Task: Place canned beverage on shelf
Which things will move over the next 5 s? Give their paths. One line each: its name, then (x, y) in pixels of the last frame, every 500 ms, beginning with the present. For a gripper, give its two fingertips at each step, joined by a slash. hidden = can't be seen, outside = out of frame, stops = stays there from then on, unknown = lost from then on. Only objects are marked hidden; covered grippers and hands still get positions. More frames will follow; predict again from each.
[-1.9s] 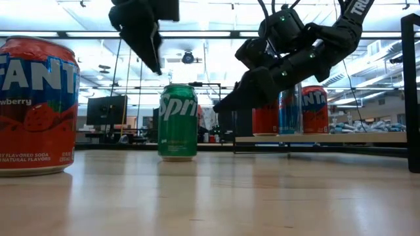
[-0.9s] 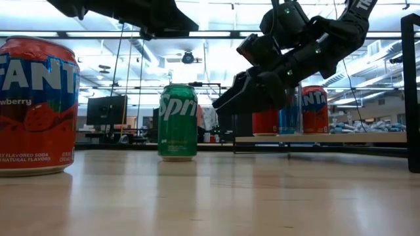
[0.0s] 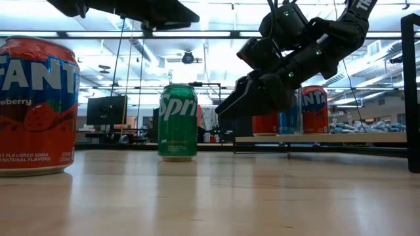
green Sprite can: (178, 123) (178, 123) (178, 123) (178, 123) (178, 123) (178, 123) (178, 123) (177, 123) (182, 111) (206, 90) (245, 78)
robot's left gripper: (190, 24)/(199, 19) (188, 27)/(195, 29) (163, 12)/(167, 8) (159, 17)/(162, 10) (150, 48)/(151, 38) (148, 46)/(149, 29) (148, 46)/(150, 27) (147, 49)/(150, 34) (147, 47)/(152, 39) (152, 36)/(157, 30) (155, 23)/(160, 18)
robot's right gripper: (218, 117)/(215, 112) (214, 108)/(213, 104) (216, 88)/(214, 88) (195, 68)/(193, 69) (197, 74)/(184, 71) (176, 86)/(162, 80) (169, 86)/(157, 84) (178, 121)/(162, 118) (178, 120)/(170, 119) (205, 91)/(195, 95) (237, 77)/(228, 81)

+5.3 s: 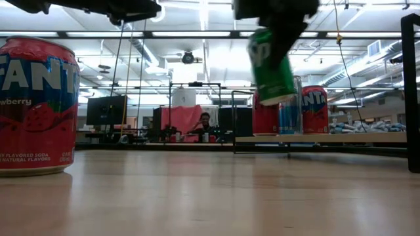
green Sprite can: (272, 66) (321, 71) (342, 90) (345, 101) (346, 103) stops
robot's left gripper: (156, 14)/(161, 9) (157, 9)/(161, 2) (159, 4)/outside (160, 6)/outside (160, 8)/outside (160, 9)/(161, 0) (171, 9)/(171, 3) (173, 13)/(175, 4) (163, 48)/(162, 33) (137, 36)/(120, 6) (115, 41)/(93, 15)
robot's right gripper: (270, 69)/(260, 76) (324, 74)/(315, 81) (337, 96)/(333, 99) (338, 103)/(334, 107) (339, 104)/(335, 107) (336, 101)/(333, 104) (330, 87)/(330, 93) (316, 67)/(315, 75) (281, 20)/(277, 39) (253, 29)/(248, 45) (233, 61)/(230, 71)

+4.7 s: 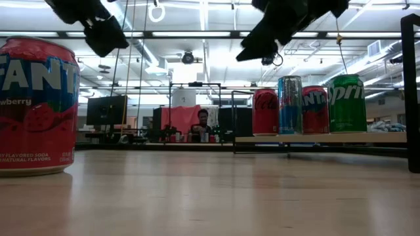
red strawberry Fanta can: (34, 106) (34, 106) (34, 106) (33, 107) (41, 108) (71, 111) (109, 115) (134, 114) (159, 115) (168, 115) (166, 118)
robot's left gripper: (128, 44)/(110, 15) (116, 40)/(95, 16) (97, 52)/(67, 12) (78, 73)/(47, 47) (67, 90)/(21, 79) (105, 87)/(45, 93) (133, 91)/(84, 101) (159, 88)/(112, 102) (183, 87)/(143, 100) (185, 97)/(153, 100) (183, 98)/(156, 96)
robot's right gripper: (241, 45)/(237, 60) (229, 68)/(227, 77) (214, 126)/(213, 118) (196, 124)/(199, 115) (198, 127)/(199, 117) (202, 129)/(197, 115) (208, 133)/(204, 117) (210, 121)/(206, 105) (218, 114)/(215, 98) (225, 103)/(223, 91) (224, 103)/(222, 91)

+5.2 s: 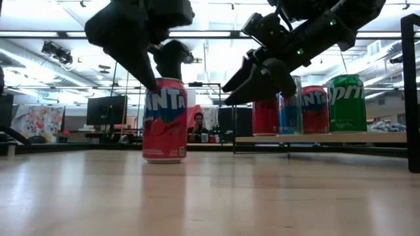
red strawberry Fanta can: (165, 121) (165, 121) (165, 121) (165, 121) (165, 121) (165, 121) (165, 121) (165, 121) (165, 121) (183, 110) (213, 93)
robot's left gripper: (182, 93)/(155, 90) (172, 65)/(152, 55) (160, 74)/(148, 70) (140, 79)/(130, 74) (152, 57)/(151, 52) (150, 41)/(158, 41) (152, 40)/(159, 37) (151, 47)/(154, 45) stops
robot's right gripper: (224, 103)/(222, 91) (228, 102)/(226, 90) (227, 87)/(217, 81) (200, 61)/(195, 62) (171, 61)/(168, 62) (160, 68)/(159, 70) (156, 50)/(158, 58) (149, 77)/(152, 81) (159, 99)/(159, 98) (167, 96)/(167, 96) (197, 68)/(195, 73)

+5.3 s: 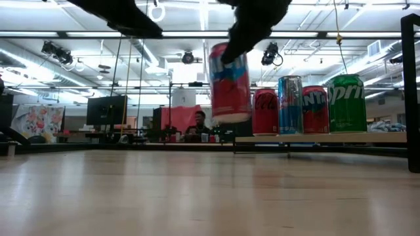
red strawberry Fanta can: (230, 83) (276, 76) (302, 88) (310, 98) (312, 99) (311, 84) (310, 88) (309, 93) (311, 98) (312, 102) (312, 102)
robot's left gripper: (163, 38)/(162, 33) (174, 18)/(172, 12) (183, 14)/(179, 8) (187, 23)/(184, 18) (187, 25)/(184, 19) stops
robot's right gripper: (221, 61)/(218, 67) (270, 57)/(270, 62) (294, 70)/(294, 72) (303, 82)/(299, 80) (303, 83)/(300, 79) (303, 67)/(300, 67) (304, 70)/(301, 71) (302, 76)/(300, 76) (304, 85)/(303, 84) (304, 87)/(303, 86) (301, 74)/(301, 74)

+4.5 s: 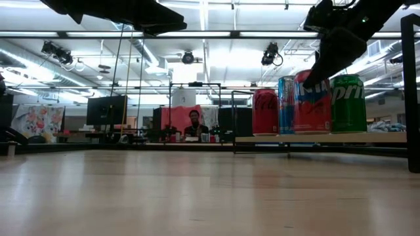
robot's left gripper: (187, 26)/(184, 19) (186, 27)/(183, 20) (185, 14)/(176, 0) (153, 9)/outside (106, 7)/outside outside outside outside outside outside outside
robot's right gripper: (304, 87)/(303, 86) (301, 74)/(301, 74) (282, 32)/(281, 41) (260, 26)/(258, 35) (237, 70)/(239, 69) (227, 88)/(230, 82) (229, 86)/(229, 79) (232, 84)/(230, 78) (231, 81)/(227, 76) stops

